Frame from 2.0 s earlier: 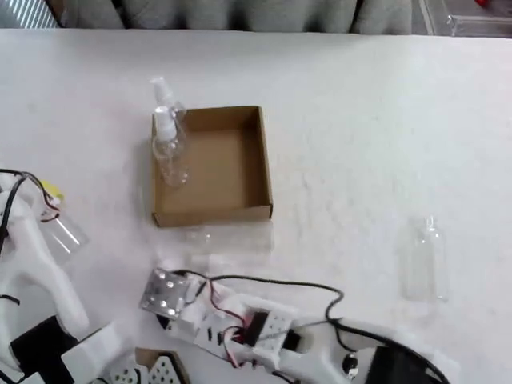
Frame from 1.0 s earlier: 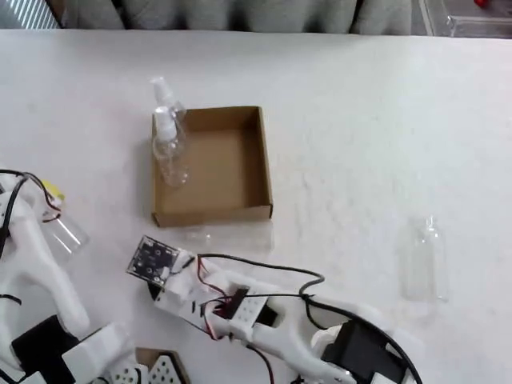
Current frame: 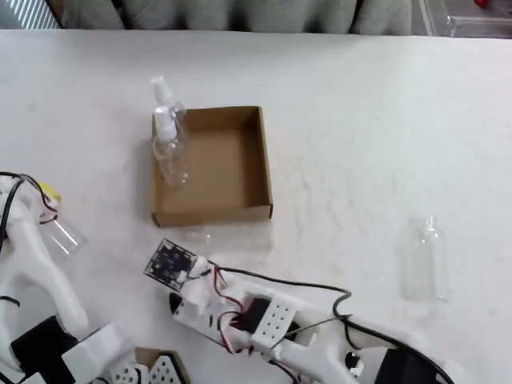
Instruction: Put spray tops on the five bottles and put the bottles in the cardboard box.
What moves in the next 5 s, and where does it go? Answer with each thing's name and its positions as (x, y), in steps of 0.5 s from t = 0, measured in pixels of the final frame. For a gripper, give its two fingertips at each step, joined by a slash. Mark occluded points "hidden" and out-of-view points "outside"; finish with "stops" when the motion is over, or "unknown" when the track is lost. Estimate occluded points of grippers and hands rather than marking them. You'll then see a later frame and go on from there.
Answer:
white spray top with tube: (186, 292) (182, 298) (185, 300) (219, 285) (275, 279) (336, 276) (368, 272) (373, 262) stops
right gripper: (171, 298)/(178, 283) (166, 304)/(172, 289) (169, 305)/(176, 291) (208, 289)/(215, 276) (267, 284)/(274, 270) (330, 281)/(336, 267) (366, 278)/(372, 263) (380, 269)/(384, 254) (392, 269)/(395, 254) (392, 270)/(396, 254) (392, 264)/(396, 248)

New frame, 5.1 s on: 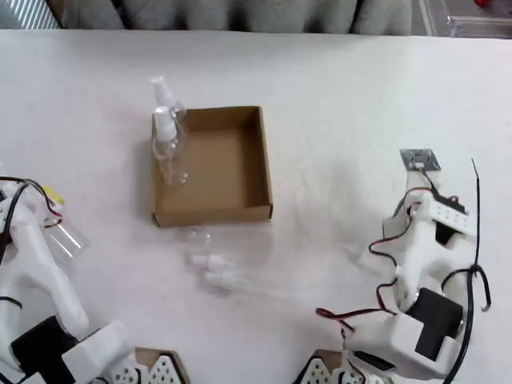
white spray top with tube: (369, 260) (373, 263) (371, 261) (360, 255) (348, 253) (347, 252) (357, 251) (379, 253) (376, 252) (374, 238) (372, 224)
right gripper: (392, 262)/(396, 246) (390, 266)/(394, 251) (382, 267)/(387, 252) (368, 262)/(374, 247) (353, 260)/(362, 246) (350, 259)/(361, 246) (360, 256)/(372, 244) (383, 256)/(395, 246) (388, 248)/(405, 247) (402, 242)/(415, 231) (416, 236)/(426, 216)

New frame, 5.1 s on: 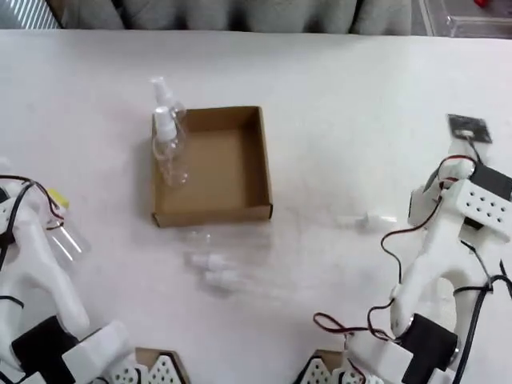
white spray top with tube: (371, 222) (371, 222) (371, 222) (372, 220) (372, 215) (371, 213) (364, 196) (357, 180) (355, 174) stops
left gripper: (21, 215)/(55, 190) (26, 213)/(61, 190) (25, 211)/(60, 187) (25, 211)/(60, 187) (25, 211)/(60, 187) (26, 212)/(62, 188) (29, 210)/(65, 187) stops
right gripper: (418, 234)/(428, 213) (406, 254)/(424, 232) (391, 238)/(416, 232) (384, 226)/(409, 225) (379, 220)/(403, 221) (378, 216)/(399, 220) (370, 194)/(389, 201) (366, 176)/(384, 185) (371, 169)/(389, 182) (364, 166)/(383, 182) (356, 163)/(374, 180)

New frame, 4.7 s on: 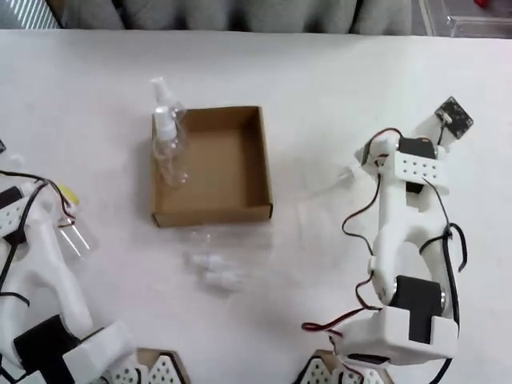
clear plastic bottle: (54, 214) (54, 214) (54, 214) (54, 214) (54, 212) (74, 194) (102, 180) (140, 191) (177, 202) (194, 224) (197, 226)
white spray top with tube: (353, 172) (353, 172) (352, 171) (351, 169) (351, 167) (372, 158) (396, 144) (413, 110) (429, 77) (328, 82) (267, 124)
left gripper: (30, 210)/(66, 187) (30, 210)/(66, 187) (30, 210)/(66, 187) (30, 210)/(66, 187) (28, 206)/(64, 185) (50, 183)/(92, 166) (80, 163)/(129, 153) (120, 173)/(170, 172) (159, 183)/(211, 191) (174, 204)/(229, 223) (182, 206)/(233, 227)
right gripper: (358, 163)/(378, 181) (354, 162)/(371, 180) (350, 162)/(366, 178) (348, 161)/(360, 175) (349, 160)/(359, 172) (370, 152)/(382, 163) (394, 138)/(408, 146) (406, 102)/(426, 110) (418, 66)/(445, 74) (310, 88)/(355, 80) (257, 130)/(295, 111)

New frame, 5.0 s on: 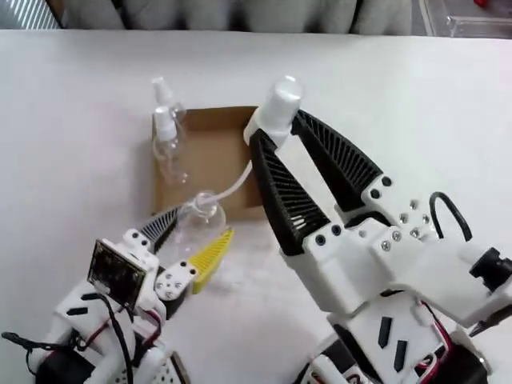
clear plastic bottle: (197, 226) (197, 226) (196, 227) (196, 227) (196, 227) (196, 227) (197, 228) (197, 228) (197, 227) (170, 194) (175, 180)
white spray top with tube: (267, 124) (244, 128) (228, 152) (212, 176) (206, 185) (206, 185) (209, 188) (211, 188) (211, 187) (170, 146) (163, 126)
left gripper: (182, 206)/(233, 227) (182, 206)/(233, 226) (183, 206)/(233, 227) (184, 206)/(233, 228) (183, 206)/(232, 228) (182, 206)/(233, 229) (184, 207)/(234, 230) (184, 207)/(234, 229) (182, 206)/(233, 228) (147, 178)/(202, 182) (150, 163)/(202, 156)
right gripper: (257, 130)/(295, 111) (231, 129)/(263, 110) (216, 155)/(244, 137) (201, 182)/(225, 164) (207, 193)/(249, 161) (208, 160)/(230, 144) (209, 151)/(218, 147) (212, 154)/(221, 150) (247, 166)/(255, 158) (261, 190)/(268, 187) (256, 216)/(263, 212)

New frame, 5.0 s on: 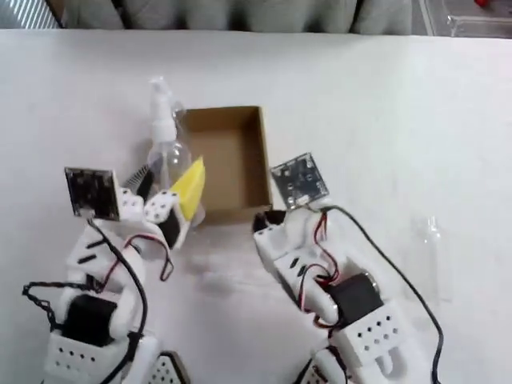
clear plastic bottle: (175, 180) (174, 181) (174, 181) (180, 191) (185, 198) (185, 193) (174, 185) (165, 168) (164, 166) (164, 170) (163, 176)
white spray top with tube: (163, 126) (153, 130) (153, 130) (157, 142) (160, 153) (154, 157) (146, 148) (138, 128) (144, 122) (148, 128) (151, 135)
left gripper: (150, 163)/(202, 156) (146, 166)/(198, 156) (146, 166)/(198, 156) (152, 175)/(204, 167) (156, 182)/(210, 175) (154, 181)/(208, 174) (144, 173)/(196, 162) (139, 153)/(183, 144) (144, 147)/(183, 142) (145, 152)/(185, 147) (146, 158)/(187, 153)
right gripper: (256, 216)/(263, 212) (219, 250)/(226, 245) (182, 254)/(187, 248) (185, 246)/(191, 239) (189, 238)/(196, 231) (198, 232)/(204, 226) (204, 226)/(210, 221) (212, 218)/(218, 214) stops

